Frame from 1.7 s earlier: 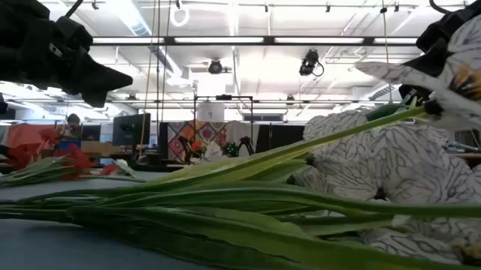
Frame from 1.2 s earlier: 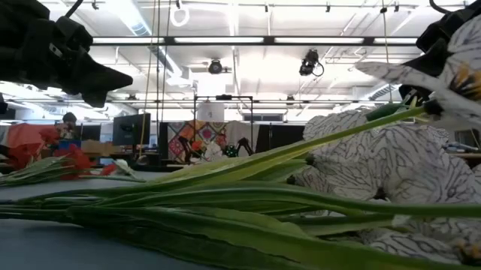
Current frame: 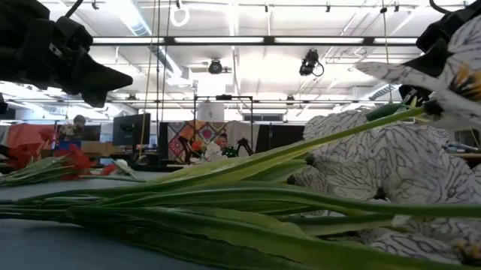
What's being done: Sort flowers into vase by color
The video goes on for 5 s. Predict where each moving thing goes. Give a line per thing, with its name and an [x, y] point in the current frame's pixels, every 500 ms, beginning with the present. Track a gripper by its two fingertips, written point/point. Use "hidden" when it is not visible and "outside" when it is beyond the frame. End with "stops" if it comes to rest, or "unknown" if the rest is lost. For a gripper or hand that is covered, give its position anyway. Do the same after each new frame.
robot's left gripper: [131, 83]/[130, 82] [131, 83]/[130, 82] [131, 83]/[130, 82] [134, 74]/[134, 73] [134, 31]/[133, 29] [139, 78]/[139, 76] [142, 106]/[143, 103] [145, 119]/[155, 115] [137, 126]/[154, 123] [114, 151]/[134, 150] [120, 154]/[132, 153]
robot's right gripper: [389, 75]/[388, 77] [389, 75]/[388, 77] [389, 75]/[388, 77] [382, 67]/[381, 69] [368, 79]/[368, 81] [360, 80]/[360, 82] [332, 69]/[339, 82] [337, 92]/[353, 104] [337, 87]/[351, 99] [345, 96]/[360, 107] [345, 97]/[360, 107]

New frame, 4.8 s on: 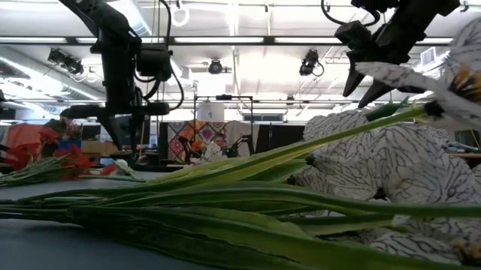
white flower with thin green stem: [129, 170] [134, 168] [139, 165] [177, 115] [220, 57] [254, 31] [266, 35] [271, 38] hidden hidden hidden
robot's left gripper: [121, 149]/[133, 149] [122, 169]/[137, 169] [128, 178]/[129, 178] [194, 104]/[194, 103] [234, 21]/[234, 20] outside outside [265, 0]/outside [271, 10]/[272, 3] [276, 14]/[278, 7] outside
robot's right gripper: [346, 96]/[360, 107] [347, 99]/[362, 109] [351, 99]/[363, 108] [338, 90]/[348, 100] [284, 14]/[288, 30] outside/[272, 15] [255, 6]/[258, 18] [265, 14]/[265, 14] [279, 31]/[279, 31] outside outside

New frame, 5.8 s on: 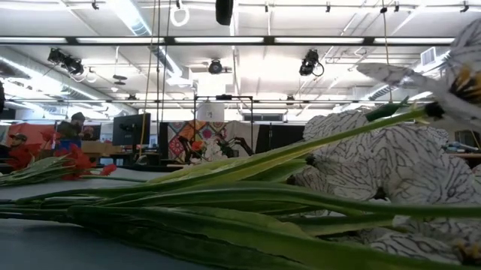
robot's left gripper: outside outside outside [202, 85]/[209, 81] [171, 106]/[178, 103] [127, 118]/[134, 118] [59, 136]/[67, 137] [6, 86]/[17, 84] outside outside outside
robot's right gripper: outside outside outside [434, 64]/[432, 78] [399, 90]/[405, 100] [368, 104]/[376, 113] [355, 109]/[363, 118] [334, 111]/[343, 120] [335, 111]/[345, 121] [335, 107]/[345, 118] [336, 106]/[346, 117]

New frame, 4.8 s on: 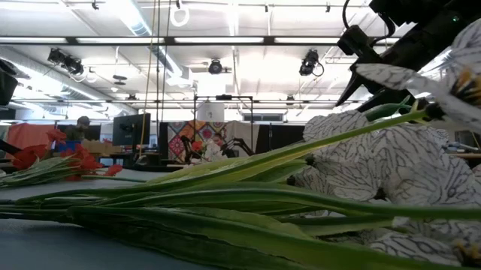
white flower with leafy green stem: [1, 174] [2, 167] [17, 146] [154, 56] [293, 20] [317, 34] [318, 35] [330, 39] [343, 44] hidden hidden
robot's left gripper: outside outside outside [206, 22]/[207, 22] outside outside outside outside outside [277, 9]/outside [273, 10]/outside
robot's right gripper: [337, 106]/[347, 117] [335, 105]/[345, 116] [324, 76]/[330, 89] [320, 8]/[317, 26] outside/[310, 10] outside/[308, 16] outside outside/[307, 0] [324, 4]/[324, 4] outside outside

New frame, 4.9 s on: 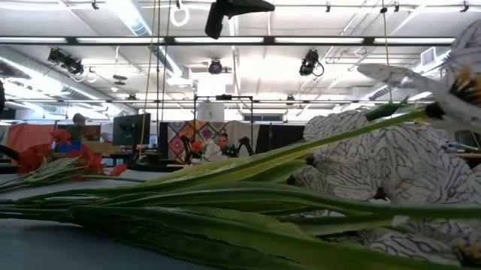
robot's left gripper: [274, 9]/outside [270, 19]/[279, 4] [268, 25]/[277, 10] [267, 28]/[276, 14] [274, 50]/[283, 37] [264, 88]/[275, 78] [224, 116]/[235, 108] [165, 125]/[172, 119] [116, 149]/[122, 146] [113, 150]/[114, 147] [137, 131]/[132, 121]
robot's right gripper: outside outside outside outside outside [400, 72]/[401, 83] [386, 122]/[397, 133] [376, 148]/[395, 158] [421, 150]/[447, 157] outside [459, 134]/[479, 145]

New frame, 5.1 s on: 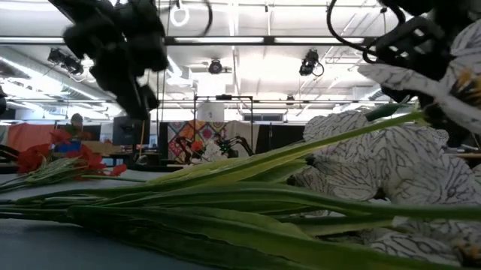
robot's left gripper: [145, 118]/[136, 107] [155, 93]/[136, 82] [170, 113]/[160, 102] [182, 126]/[186, 111] [92, 171]/[104, 163] [90, 162]/[103, 148] [88, 147]/[96, 129] [146, 77]/[143, 47] [133, 65]/[98, 31] [132, 154]/[81, 145] [117, 178]/[110, 165]
robot's right gripper: [435, 134]/[455, 145] [421, 138]/[439, 148] outside outside [443, 150]/[460, 156] [472, 153]/outside outside outside outside outside outside

